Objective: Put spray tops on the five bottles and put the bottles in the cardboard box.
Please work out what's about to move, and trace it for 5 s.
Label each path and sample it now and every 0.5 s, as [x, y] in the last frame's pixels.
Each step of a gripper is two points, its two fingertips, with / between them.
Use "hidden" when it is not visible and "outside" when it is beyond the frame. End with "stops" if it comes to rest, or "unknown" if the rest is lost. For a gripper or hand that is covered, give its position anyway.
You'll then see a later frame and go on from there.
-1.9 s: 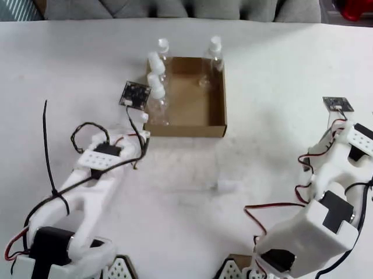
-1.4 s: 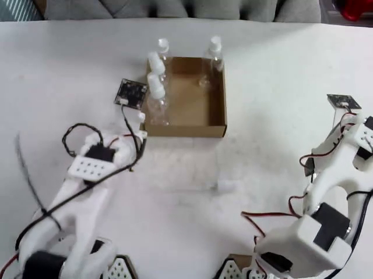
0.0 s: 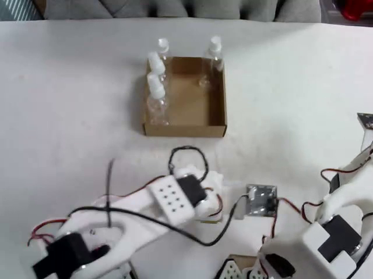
white spray top: [221, 187] [221, 187] [221, 187] [221, 187] [224, 187] [195, 152] [167, 118] [107, 93] [62, 83] [43, 79] [74, 83]
clear plastic bottle: hidden hidden hidden hidden hidden hidden hidden [226, 142] [188, 150] [161, 177] [159, 181]
left gripper: [210, 196]/[213, 212] [215, 188]/[218, 204] [220, 181]/[223, 195] [220, 181]/[222, 191] [221, 183]/[223, 192] [191, 150]/[198, 158] [160, 118]/[173, 124] [98, 93]/[119, 94] [55, 87]/[76, 78] [37, 84]/[57, 71] [67, 87]/[88, 78]
right gripper: [332, 176]/[349, 192] [336, 177]/[352, 193] [340, 178]/[355, 195] [340, 178]/[355, 195] [337, 179]/[353, 195] [316, 169]/[337, 181] [296, 160]/[322, 166] [212, 145]/[238, 133] [166, 155]/[192, 137] [139, 181]/[159, 157] [136, 187]/[156, 162]

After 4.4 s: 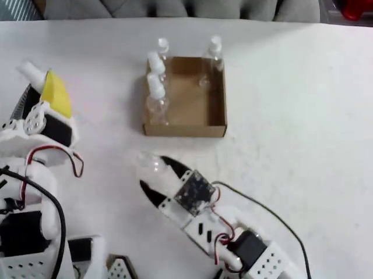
white spray top: [36, 79] [72, 80] [83, 94] [97, 97] [117, 105] [143, 116] [151, 120] [154, 135] [181, 120] [204, 99] [211, 80]
clear plastic bottle: [161, 176] [159, 181] [159, 181] [160, 179] [163, 177] [167, 175] [167, 175] [170, 170] [189, 152] [203, 134] [205, 119]
left gripper: [30, 84]/[50, 70] [65, 84]/[86, 75] [76, 96]/[98, 89] [89, 99]/[110, 94] [109, 106]/[131, 104] [134, 116]/[156, 118] [142, 119]/[164, 124] [145, 120]/[179, 132] [131, 119]/[165, 129] [139, 129]/[164, 136] [185, 156]/[195, 161]
right gripper: [140, 180]/[160, 156] [136, 187]/[156, 162] [136, 187]/[156, 162] [138, 184]/[158, 160] [141, 182]/[161, 158] [144, 180]/[165, 155] [146, 180]/[166, 154] [152, 180]/[176, 154] [171, 155]/[199, 137] [185, 129]/[217, 119] [188, 110]/[221, 104]

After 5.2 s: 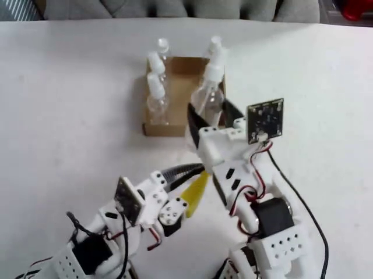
white spray top: [214, 72] [207, 101] [221, 104] [228, 80] [224, 74] [222, 75] [219, 76] [217, 79] [215, 82] [212, 82] [206, 82]
clear plastic bottle: [205, 113] [198, 138] [198, 129] [212, 105] [212, 101] [212, 102] [211, 102] [211, 103] [210, 105] [208, 105] [203, 105]
left gripper: [204, 166]/[208, 171] [202, 167]/[207, 173] [186, 160]/[191, 164] [143, 155]/[148, 157] [108, 158]/[114, 158] stops
right gripper: [189, 103]/[223, 98] [181, 133]/[217, 126] [190, 122]/[225, 116] [202, 98]/[231, 96] [202, 92]/[227, 91] [202, 94]/[227, 92] [201, 95]/[226, 93] [200, 98]/[224, 96] [199, 101]/[224, 98] [196, 101]/[221, 98] [191, 102]/[215, 97]

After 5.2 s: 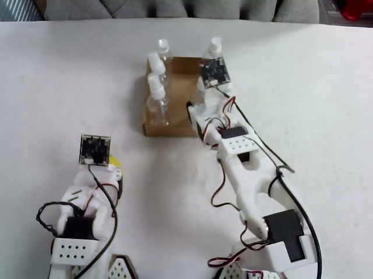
white spray top: [203, 83] [210, 80] [209, 80] [209, 80] [212, 77] [212, 77] hidden hidden hidden hidden [216, 76]
clear plastic bottle: [200, 105] [207, 102] [207, 102] [207, 102] [209, 99] [209, 99] [211, 100] stops
right gripper: [188, 102]/[213, 97] [197, 98]/[221, 94] [197, 99]/[221, 94] [197, 99]/[221, 94] [198, 95]/[223, 92] [199, 95]/[223, 92] [201, 102]/[224, 98] [197, 104]/[223, 98] [196, 104]/[240, 96] [198, 117]/[248, 107] [210, 164]/[261, 151]

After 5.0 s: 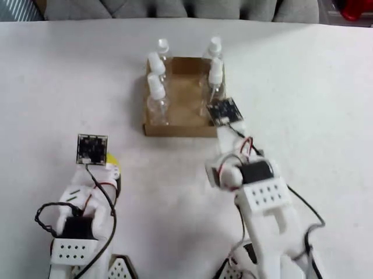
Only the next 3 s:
left gripper: [103, 153]/[109, 153] [102, 152]/[108, 153] [102, 153]/[108, 153] [106, 162]/[112, 163] [108, 173]/[114, 174] [107, 180]/[112, 181] [105, 187]/[111, 188]
right gripper: [210, 164]/[261, 151] [221, 174]/[253, 163] [229, 183]/[252, 175] [241, 179]/[259, 176] [245, 178]/[260, 178] [243, 184]/[256, 184] [240, 191]/[253, 189]

